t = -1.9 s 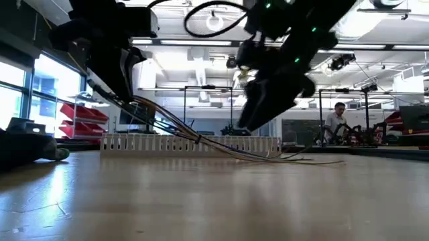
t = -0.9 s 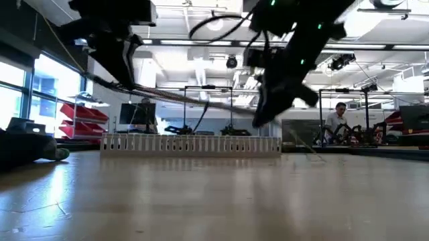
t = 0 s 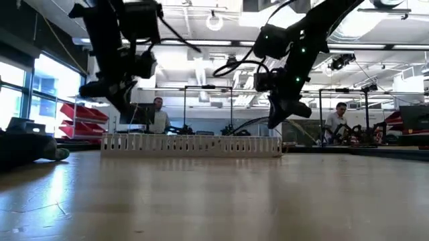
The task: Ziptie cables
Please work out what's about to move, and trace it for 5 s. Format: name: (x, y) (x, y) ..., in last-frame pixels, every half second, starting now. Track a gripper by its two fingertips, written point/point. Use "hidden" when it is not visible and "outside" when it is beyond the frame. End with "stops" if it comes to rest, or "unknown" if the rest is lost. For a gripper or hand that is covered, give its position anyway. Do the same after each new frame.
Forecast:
multicoloured cable bundle: (211, 139) (210, 139) (209, 139) (212, 142) (220, 145) (228, 145) (234, 146) (240, 146) (246, 147) (251, 149) (252, 149)
white slotted cable duct: (191, 146) (189, 146) (187, 146) (187, 146) (194, 146) (204, 146) (212, 147) (219, 147) (225, 147) (229, 147) (229, 147)
long black zip tie: (212, 143) (214, 142) (217, 142) (226, 130) (232, 114) (234, 104) (246, 110) (257, 117) (264, 112) (264, 103) (254, 107)
left gripper: (126, 117)/(130, 115) (115, 117)/(119, 116) (104, 118)/(109, 116) (104, 131)/(108, 129) (118, 138)/(123, 136) (134, 137)/(139, 135) (132, 141)/(137, 140) (130, 145)/(134, 144) stops
right gripper: (269, 128)/(272, 129) (270, 128)/(273, 129) (270, 128)/(274, 130) (275, 141)/(278, 142) (285, 152)/(289, 153) (295, 156)/(299, 157) (297, 150)/(301, 151) (299, 144)/(304, 145) (313, 142)/(320, 143) (330, 145)/(339, 144) (329, 149)/(335, 150)

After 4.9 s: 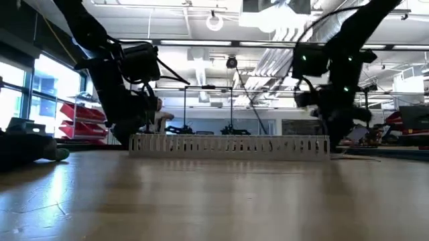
multicoloured cable bundle: (252, 149) (254, 149) (256, 149) (256, 149) (258, 149) (260, 149) (263, 149) (267, 149) (268, 148) (270, 146) (274, 149)
white slotted cable duct: (229, 147) (230, 147) (230, 147) (231, 147) (231, 148) (233, 148) (236, 148) (239, 148) (240, 148) (244, 148) (250, 148)
long black zip tie: (253, 107) (261, 105) (267, 104) (264, 104) (247, 105) (230, 104) (218, 98) (211, 103) (215, 116) (232, 106) (259, 118)
left gripper: (130, 147)/(134, 146) (130, 147)/(134, 146) (129, 147)/(133, 146) (129, 147)/(133, 146) (129, 147)/(133, 146) (132, 145)/(136, 144) (140, 135)/(145, 133) (130, 135)/(134, 133) (135, 149)/(139, 147) (140, 145)/(144, 143) (148, 136)/(152, 134)
right gripper: (329, 150)/(334, 151) (330, 145)/(339, 145) (328, 141)/(341, 141) (318, 139)/(334, 141) (328, 147)/(338, 148) (335, 152)/(341, 153) (334, 145)/(339, 145) (345, 139)/(351, 140) (350, 158)/(357, 159) (330, 137)/(335, 138) (324, 114)/(330, 115)

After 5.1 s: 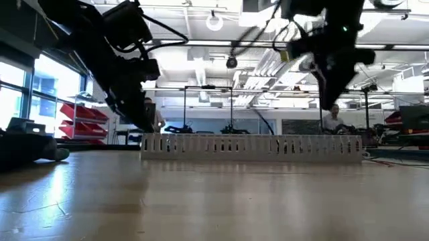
long black zip tie: (264, 120) (272, 120) (278, 120) (278, 120) (276, 118) (271, 108) (265, 97) (268, 89) (279, 87) (281, 88) (286, 94)
left gripper: (150, 134)/(154, 132) (152, 128)/(156, 124) (150, 122)/(155, 118) (144, 125)/(148, 123) (147, 133)/(152, 131) (142, 131)/(146, 128) (136, 129)/(141, 126) (139, 123)/(144, 120) (150, 114)/(154, 110) (140, 121)/(144, 119) (144, 133)/(148, 130)
right gripper: (323, 109)/(329, 110) (317, 112)/(324, 114) (311, 116)/(318, 118) (295, 121)/(305, 123) (272, 116)/(283, 119) (257, 92)/(265, 94) (242, 68)/(248, 70) (253, 44)/(256, 46) (305, 45)/(309, 46) (334, 103)/(338, 104) (301, 93)/(305, 95)

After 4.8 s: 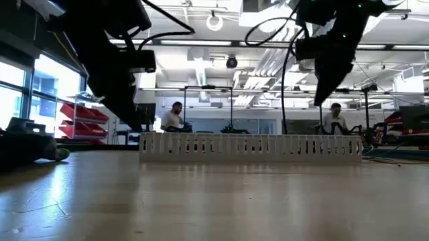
multicoloured cable bundle: (278, 148) (283, 149) (283, 149) (283, 149) (283, 150) (282, 150) (280, 150) (253, 149) (210, 147) (181, 145) (181, 148)
white slotted cable duct: (251, 148) (257, 148) (257, 148) (257, 148) (257, 148) (255, 148) (253, 148) (224, 147) (177, 145) (142, 143) (142, 146)
long black zip tie: (283, 90) (291, 100) (291, 98) (291, 102) (292, 110) (287, 113) (278, 111) (249, 109) (206, 106) (175, 99) (166, 90)
left gripper: (138, 133)/(142, 131) (153, 133)/(158, 129) (168, 122)/(172, 118) (164, 123)/(168, 120) (147, 133)/(152, 131) (134, 129)/(140, 127) (122, 115)/(132, 112) (120, 104)/(130, 101) (125, 95)/(132, 91) (127, 84)/(133, 78) (121, 98)/(128, 90)
right gripper: (314, 105)/(318, 106) (282, 74)/(285, 77) (262, 70)/(265, 74) (252, 88)/(256, 92) (249, 121)/(253, 124) (244, 134)/(249, 138) (238, 134)/(243, 139) (204, 135)/(209, 139) (151, 136)/(156, 140) (130, 123)/(135, 126) (201, 113)/(204, 115)

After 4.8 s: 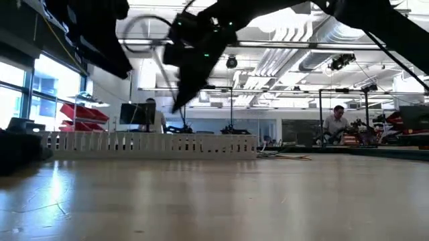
multicoloured cable bundle: (181, 148) (181, 148) (183, 148) (182, 147) (168, 147) (160, 147) stops
white slotted cable duct: (142, 146) (142, 146) (150, 146) (153, 146) (136, 146) (128, 146) stops
long black zip tie: (170, 90) (160, 89) (163, 92) (164, 94) (157, 95) (148, 97) (149, 99) (149, 102) (153, 110) (157, 101) (158, 96)
left gripper: (125, 80)/(133, 69) (115, 125)/(120, 121) (125, 139)/(129, 134) (129, 150)/(134, 145) (113, 153)/(118, 148) (95, 158)/(101, 149) (99, 152)/(108, 143) (121, 131)/(131, 127) (147, 118)/(151, 114) (154, 110)/(159, 106) (163, 100)/(170, 96)
right gripper: (172, 112)/(174, 114) (244, 114)/(247, 116) (267, 123)/(270, 125) (284, 129)/(287, 131) (280, 127)/(283, 130) (277, 126)/(281, 128) (267, 123)/(271, 125) (240, 134)/(243, 137) (234, 143)/(238, 147) (240, 123)/(243, 126) (230, 120)/(233, 123)

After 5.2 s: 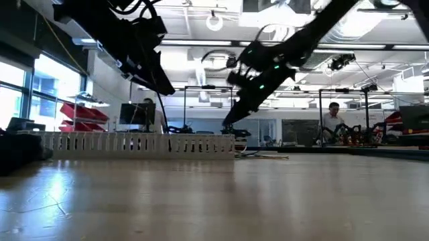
long black zip tie: (158, 95) (158, 95) (157, 95) (158, 95) (160, 94) (160, 95) (160, 95) (160, 95) (159, 95) (161, 102) (151, 121)
long white duct cover: hidden hidden hidden (290, 155) (290, 155) (290, 155) (293, 156) (291, 132) (299, 109) (319, 96) (328, 90)
left gripper: (166, 96)/(175, 92) (164, 98)/(173, 95) (160, 105)/(166, 102) (157, 108)/(163, 105) (161, 104)/(167, 100) (168, 99)/(176, 94) (170, 98)/(178, 93) (171, 97)/(179, 92) (177, 94)/(184, 89) (200, 113)/(204, 109) (220, 139)/(224, 135)
right gripper: (222, 123)/(225, 126) (235, 149)/(241, 150) (266, 137)/(271, 139) (283, 129)/(287, 131) (275, 138)/(280, 141) (270, 148)/(276, 154) (272, 153)/(277, 157) (277, 130)/(282, 133) (294, 106)/(299, 109) (317, 94)/(322, 97) (316, 91)/(328, 92)

